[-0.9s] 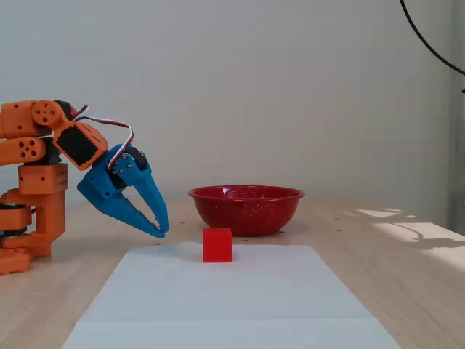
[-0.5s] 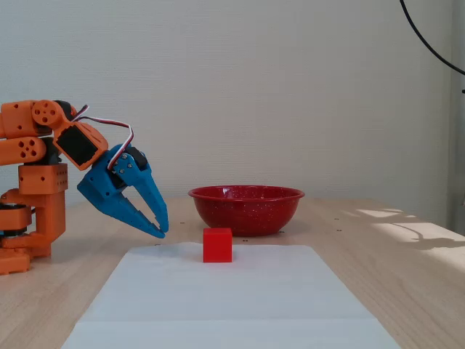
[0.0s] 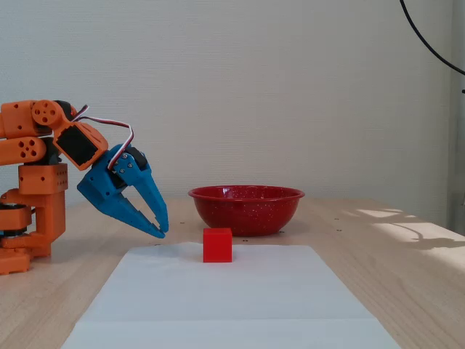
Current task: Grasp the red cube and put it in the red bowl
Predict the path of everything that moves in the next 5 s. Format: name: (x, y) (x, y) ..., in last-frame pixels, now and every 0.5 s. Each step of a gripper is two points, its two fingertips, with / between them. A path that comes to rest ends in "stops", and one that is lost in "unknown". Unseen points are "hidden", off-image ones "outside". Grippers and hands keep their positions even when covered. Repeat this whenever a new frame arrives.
blue gripper: (163, 236)/(166, 230) (129, 243)/(134, 238) (145, 231)/(169, 223) (161, 220)/(205, 209) (177, 208)/(240, 195) (185, 213)/(259, 194) (187, 230)/(263, 213) (195, 241)/(271, 222) (196, 247)/(257, 235) (198, 253)/(243, 248) (195, 258)/(229, 258)

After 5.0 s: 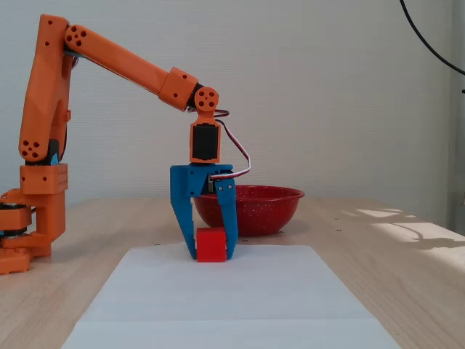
red cube: (211, 245) (220, 196) (236, 151) hidden hidden hidden hidden hidden hidden hidden hidden
blue gripper: (195, 258)/(229, 258) (204, 208)/(238, 210) (223, 168)/(256, 163) (224, 180)/(259, 169) (226, 193)/(262, 175) (221, 171)/(230, 166) (212, 124)/(217, 119) (197, 134)/(201, 128) (185, 166)/(188, 160) (174, 201)/(178, 195) (163, 236)/(167, 230)

